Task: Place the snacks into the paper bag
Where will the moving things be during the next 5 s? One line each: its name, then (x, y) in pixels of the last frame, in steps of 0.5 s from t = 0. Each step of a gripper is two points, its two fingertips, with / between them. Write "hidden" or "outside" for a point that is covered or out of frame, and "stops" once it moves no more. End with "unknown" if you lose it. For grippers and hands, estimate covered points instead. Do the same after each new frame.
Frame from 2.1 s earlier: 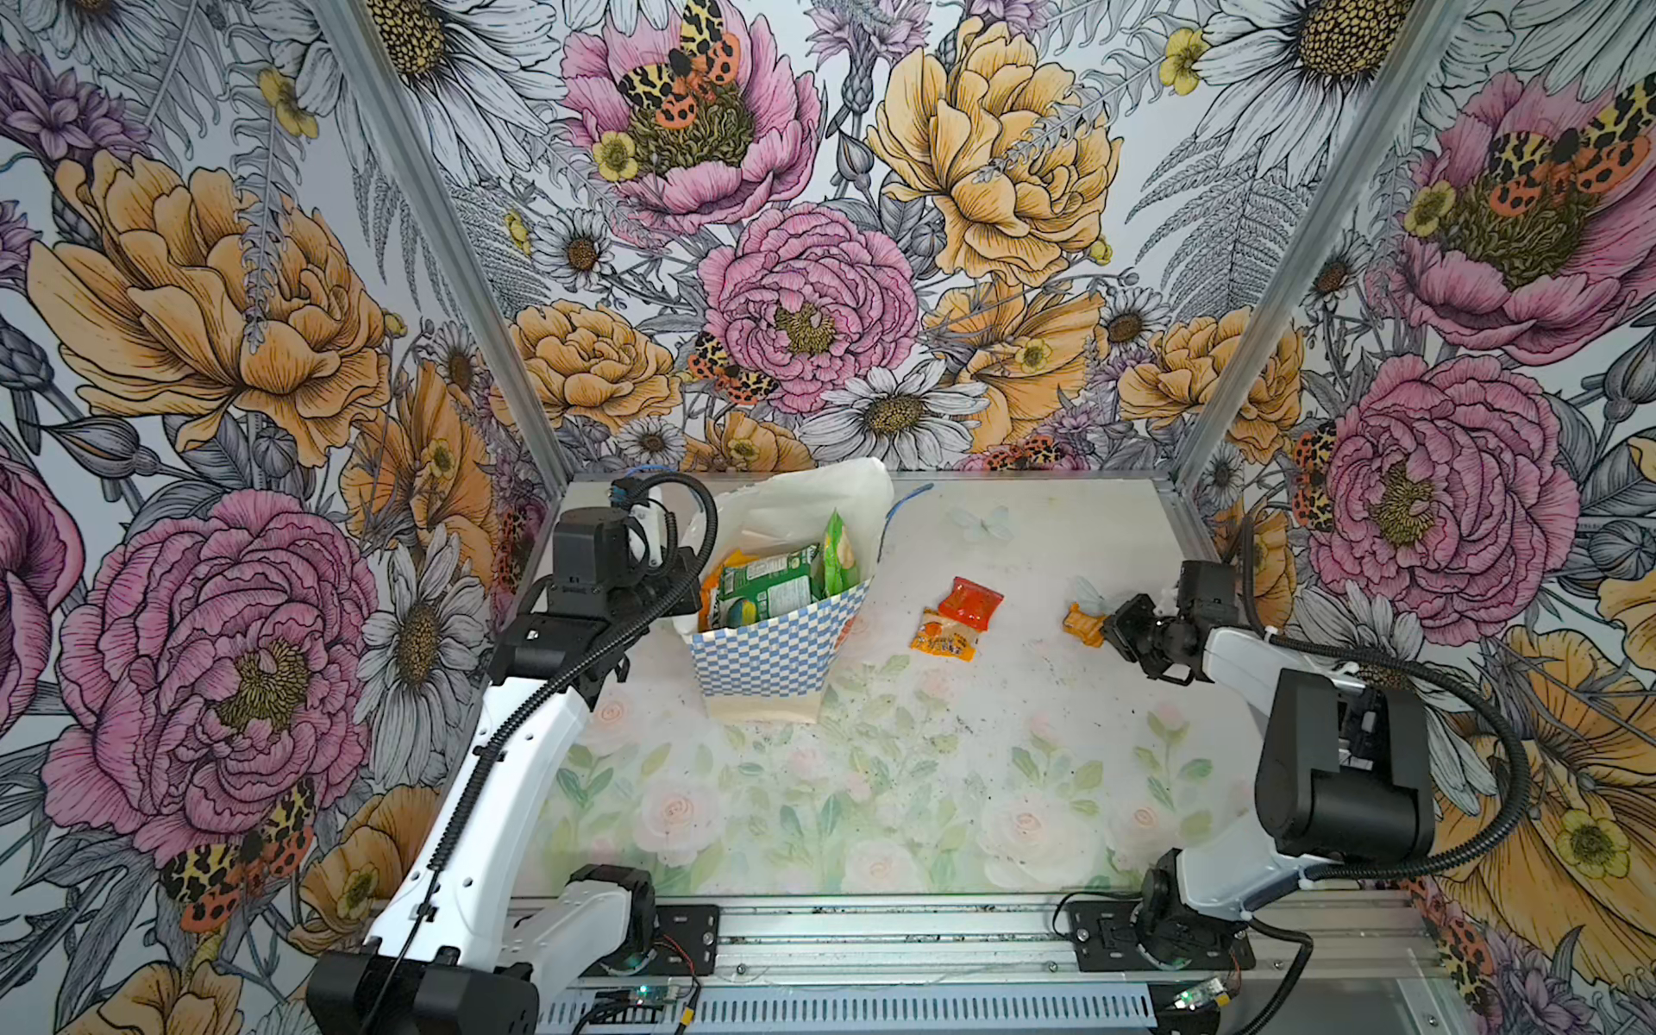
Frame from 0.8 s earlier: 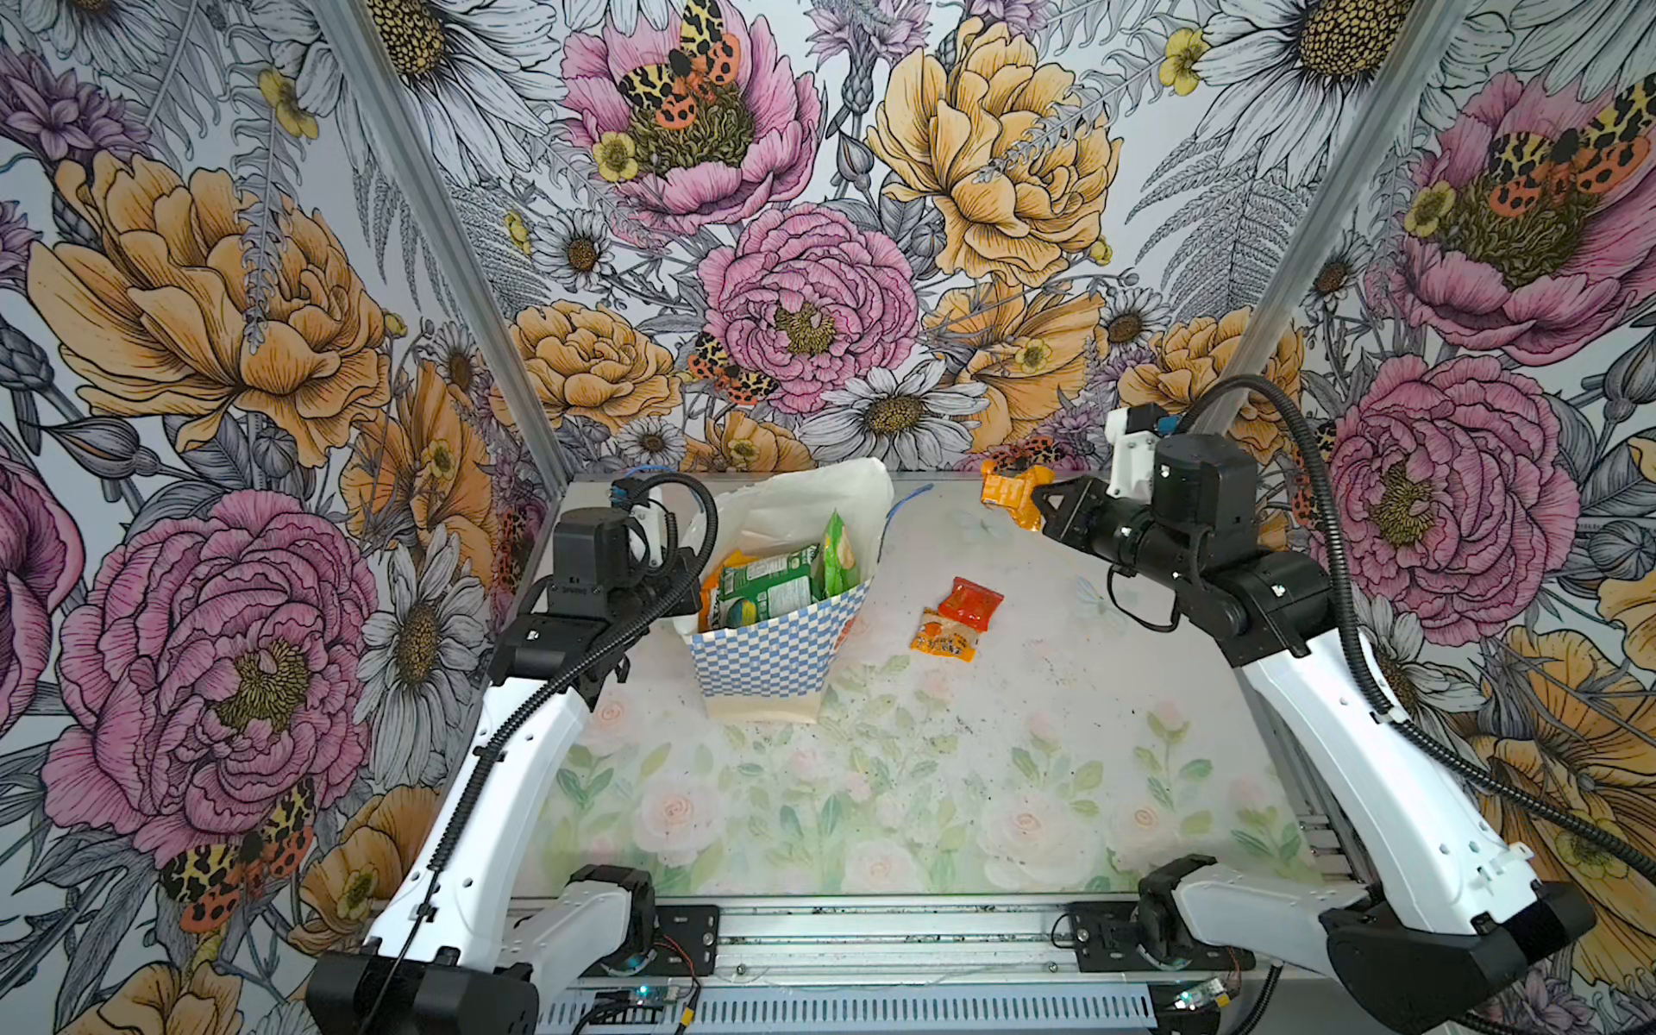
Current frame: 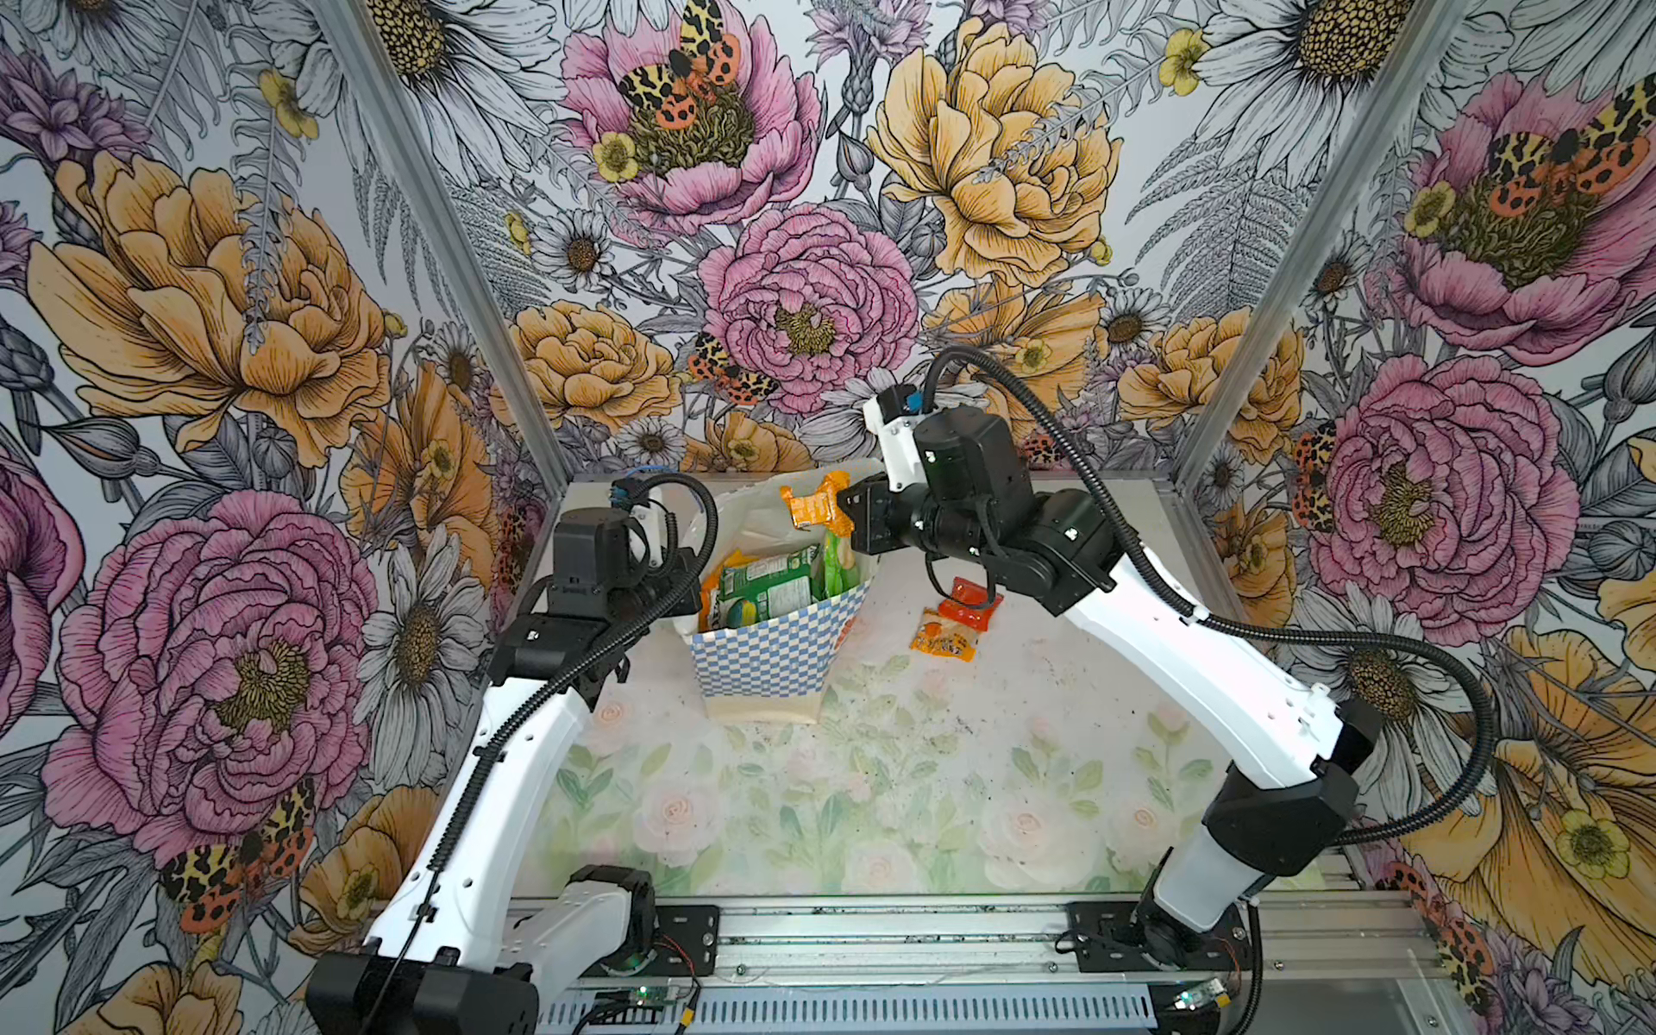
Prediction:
small orange snack packet: (818, 505) (779, 536) (747, 560) (732, 574) stops
robot's right gripper: (839, 498)/(841, 498) (794, 531)/(795, 531) (771, 545)/(772, 545) (755, 558)/(780, 550) (761, 528)/(801, 516) (866, 485)/(912, 475) (1037, 515)/(1079, 531) (1049, 555)/(1083, 586) (1014, 576)/(1040, 608) (990, 600)/(1012, 626) (971, 609)/(985, 626)

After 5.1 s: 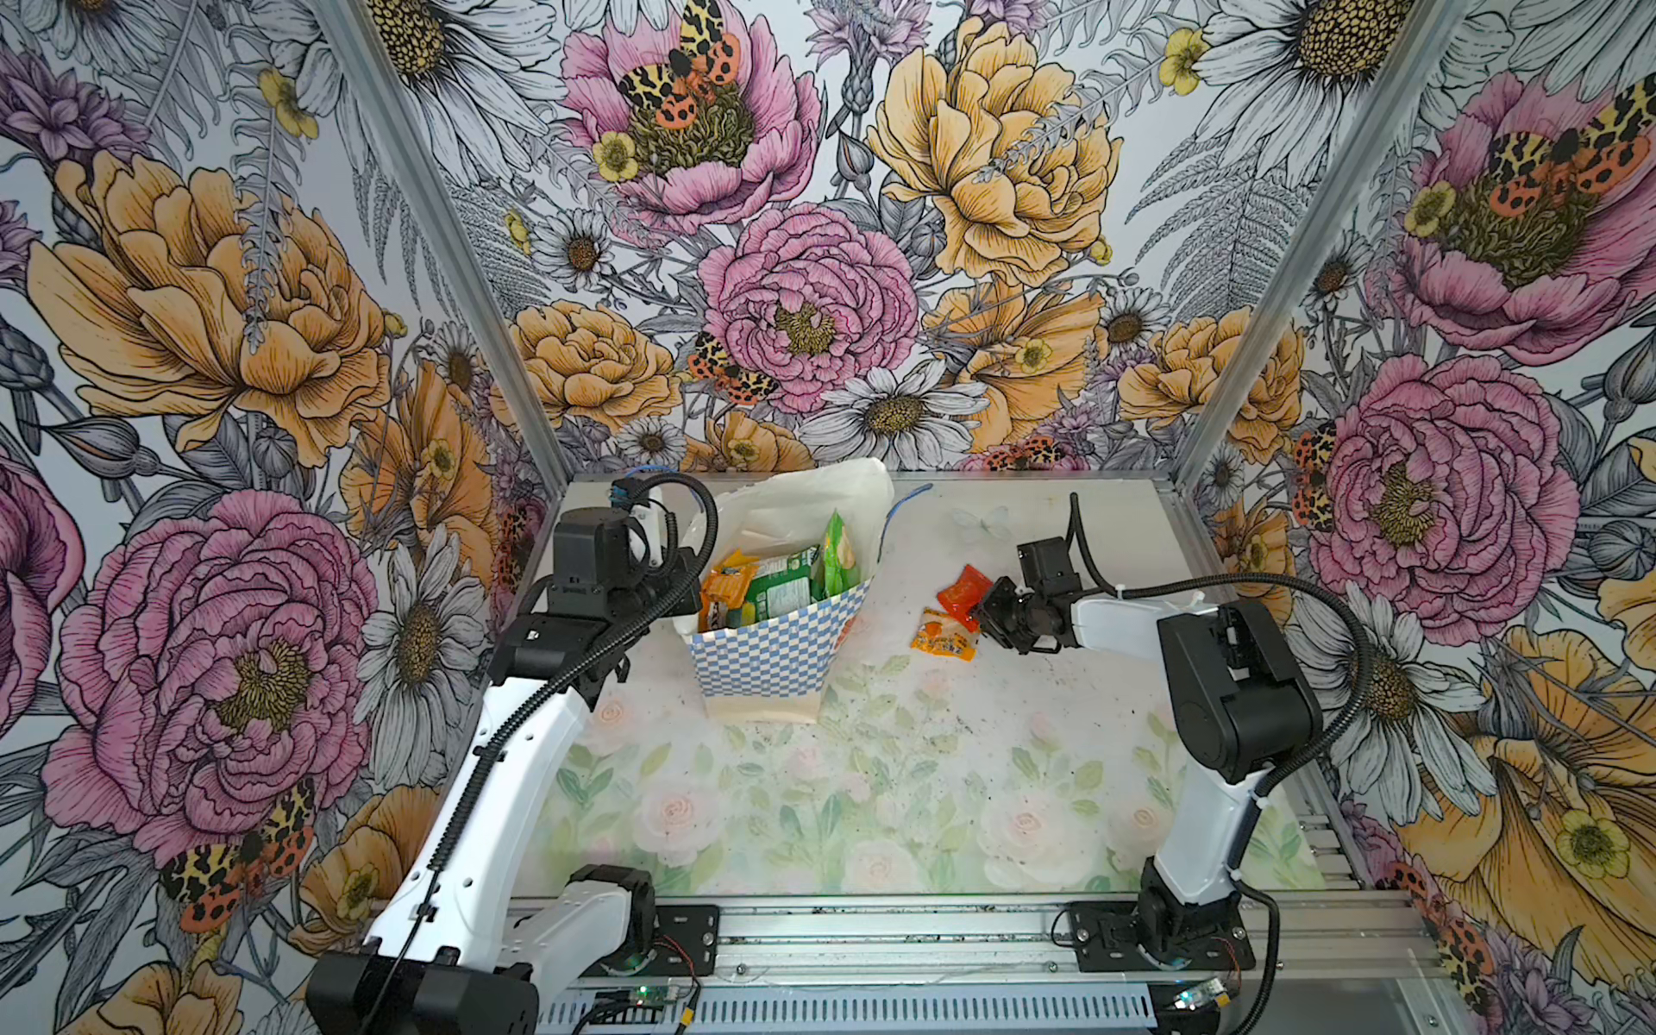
red snack packet: (965, 595) (970, 592) (994, 575) (997, 572) (959, 476) (869, 482) (797, 549) (769, 574) (767, 585) stops
robot's right gripper: (971, 611)/(982, 623) (977, 608)/(978, 609) (1003, 586)/(1004, 587) (1010, 585)/(1011, 586) (980, 466)/(981, 466) (863, 485)/(865, 485) (800, 556)/(802, 556) (779, 572)/(780, 572) (766, 568)/(795, 561) (886, 496)/(930, 492) (978, 571)/(1025, 577)

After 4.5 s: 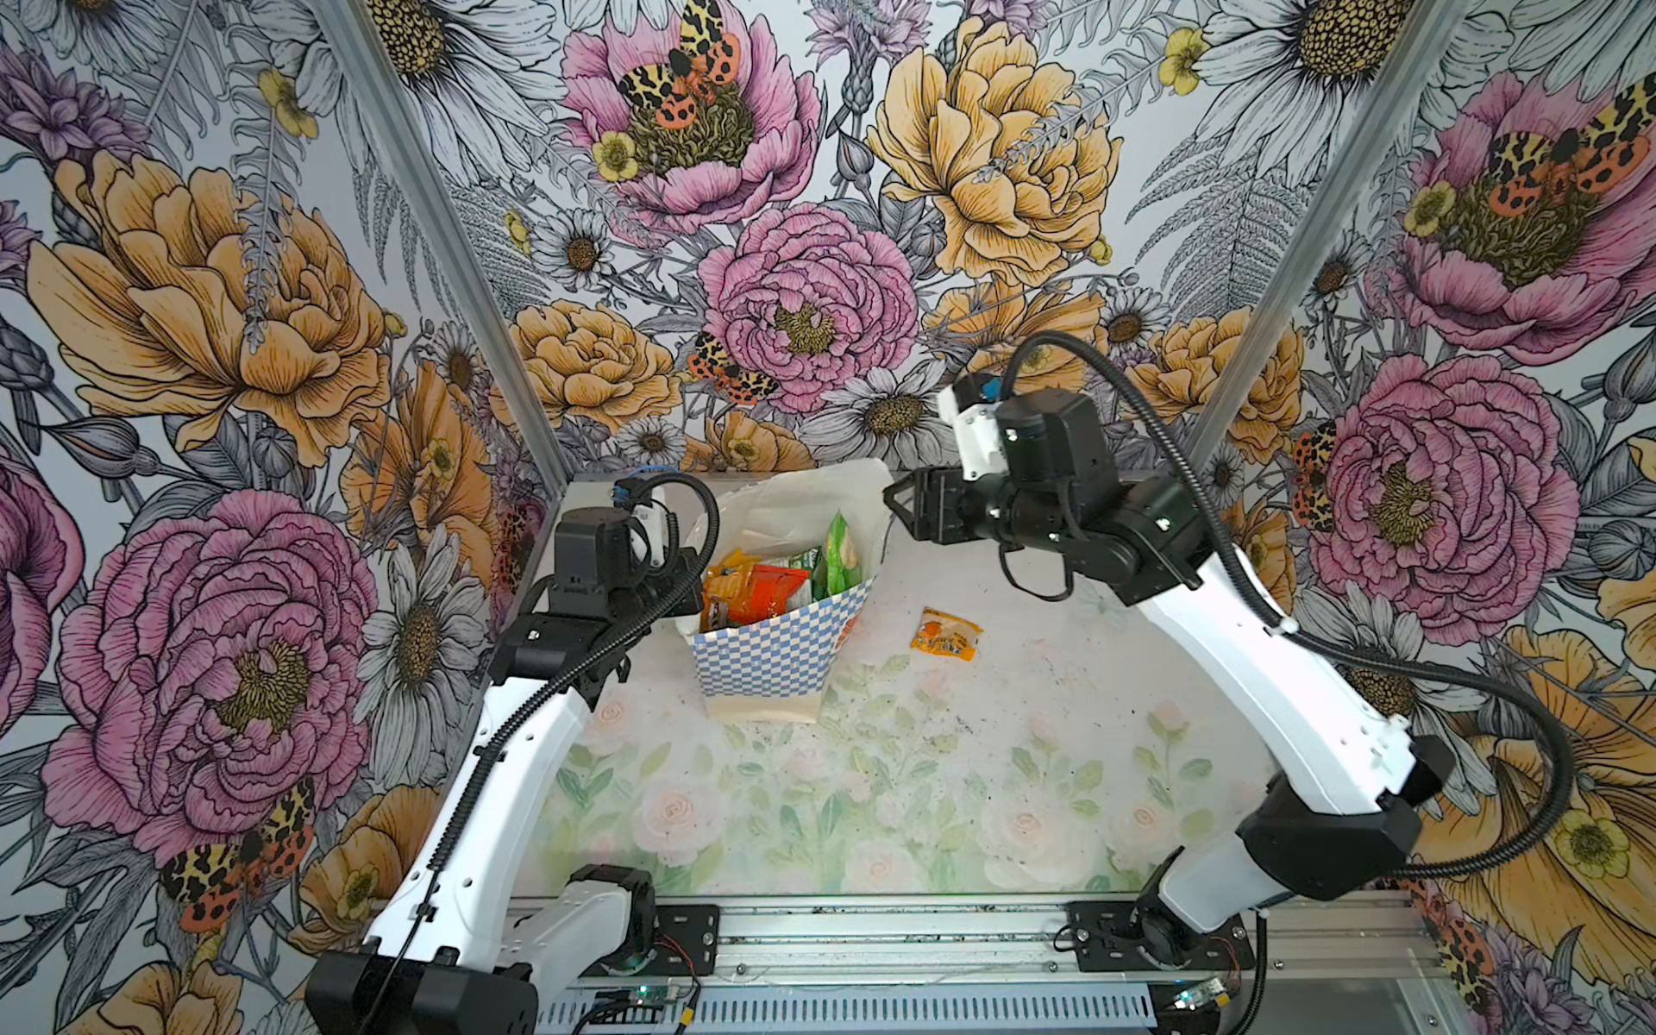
orange and white printed snack packet: (944, 637) (944, 637) (944, 637) (944, 635) (952, 626) (986, 560) (964, 498) (840, 508) (766, 545) (755, 561) (754, 565)
robot's right gripper: (886, 496)/(930, 492) (978, 572)/(1025, 577) (959, 622)/(1001, 638) (948, 642)/(973, 653) (967, 641)/(968, 641) (992, 599)/(994, 600) (1007, 515)/(1009, 516) (840, 513)/(842, 513) (786, 539)/(787, 538) (765, 549)/(796, 541) (812, 520)/(852, 512)

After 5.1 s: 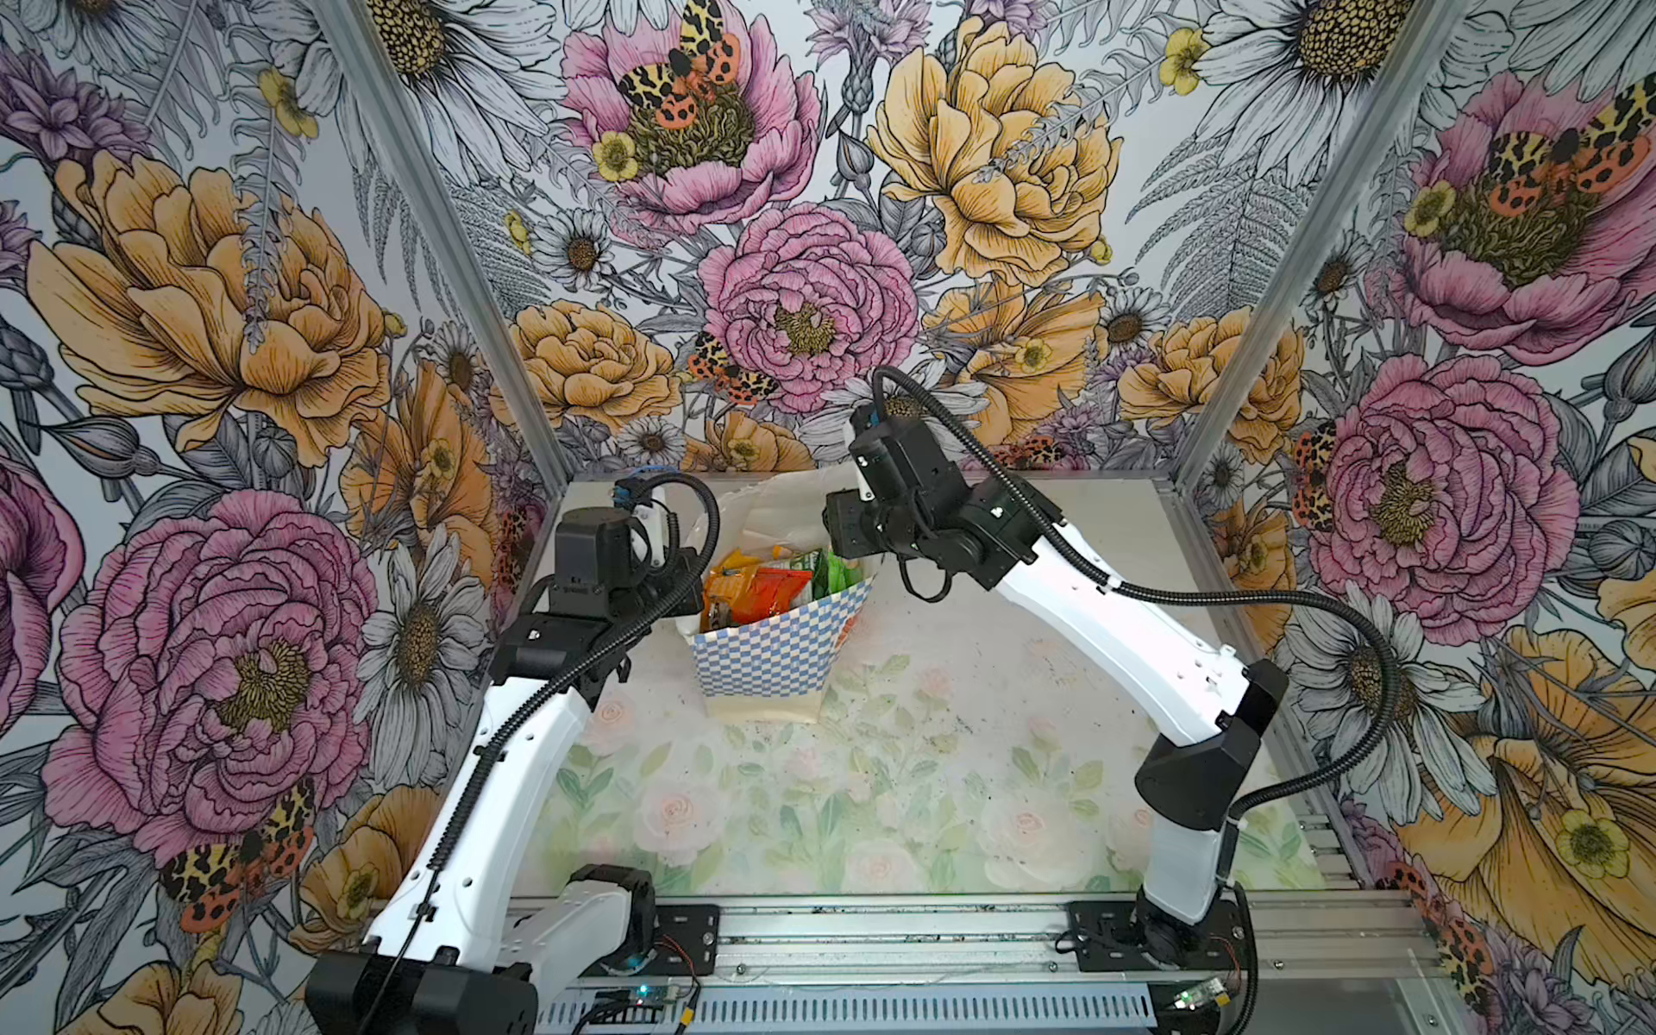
small orange snack packet: (727, 580) (727, 580) (727, 580) (739, 580) (768, 580) (855, 602) hidden hidden (867, 603) stops
red snack packet: (769, 595) (769, 595) (769, 595) (783, 592) (805, 590) (898, 607) (925, 621) (904, 622) stops
orange and white printed snack packet: (755, 567) (755, 567) (755, 567) (773, 565) (804, 560) (901, 569) (931, 583) (914, 589) stops
blue checkered paper bag: (779, 593) (779, 593) (779, 593) (791, 589) (815, 585) (912, 588) (942, 602) (923, 613) stops
robot's left gripper: (697, 562)/(698, 562) (697, 562)/(698, 562) (697, 562)/(698, 562) (697, 562)/(698, 562) (739, 545)/(740, 545) (863, 554)/(865, 554) (891, 578)/(893, 578) (844, 559)/(888, 557) (807, 550)/(885, 547) (708, 545)/(793, 545) (599, 637)/(674, 604)
robot's right gripper: (829, 515)/(870, 508) (876, 534)/(923, 529) (871, 535)/(911, 535) (876, 539)/(878, 539) (875, 535)/(877, 534) (1005, 533)/(1007, 533) (1011, 570)/(1013, 570) (985, 546)/(1009, 550) (979, 529)/(1019, 537) (986, 511)/(1029, 515) (1159, 538)/(1229, 559)

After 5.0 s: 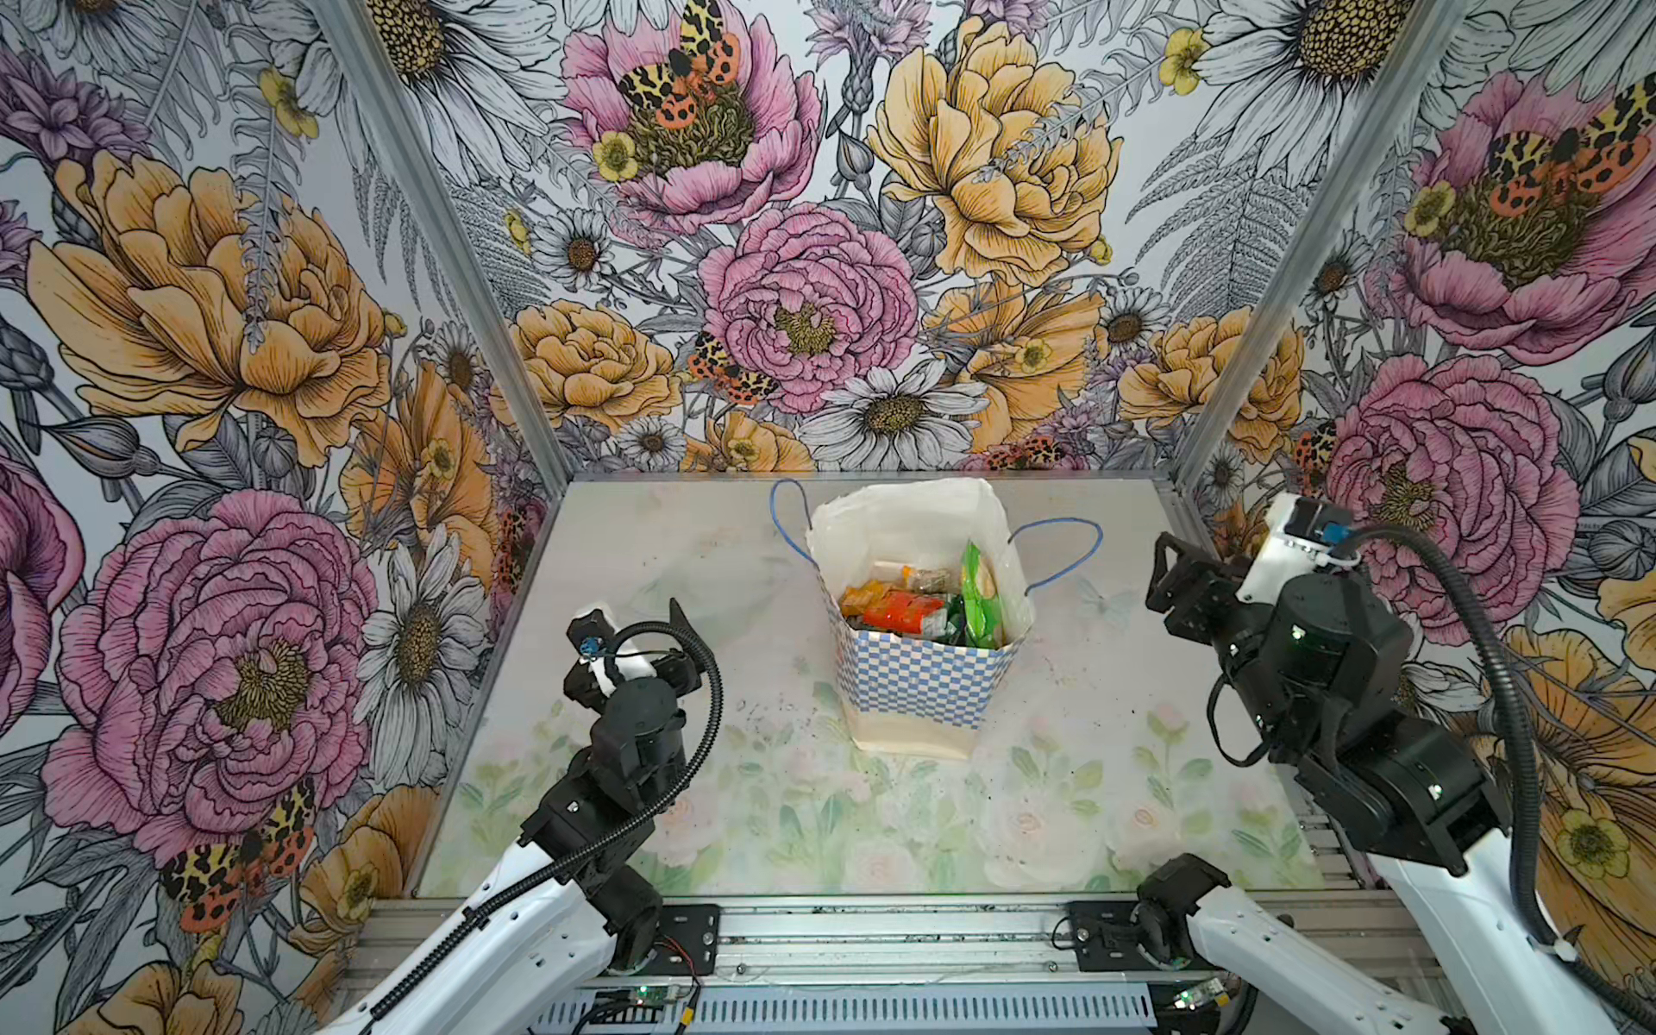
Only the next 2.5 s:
robot's left gripper: (599, 637)/(674, 604) (595, 625)/(664, 603) (609, 602)/(676, 593) stops
robot's right gripper: (1159, 538)/(1229, 559) (1143, 627)/(1227, 659) (1120, 642)/(1193, 666) (1100, 604)/(1170, 617) (1098, 602)/(1167, 616) unknown

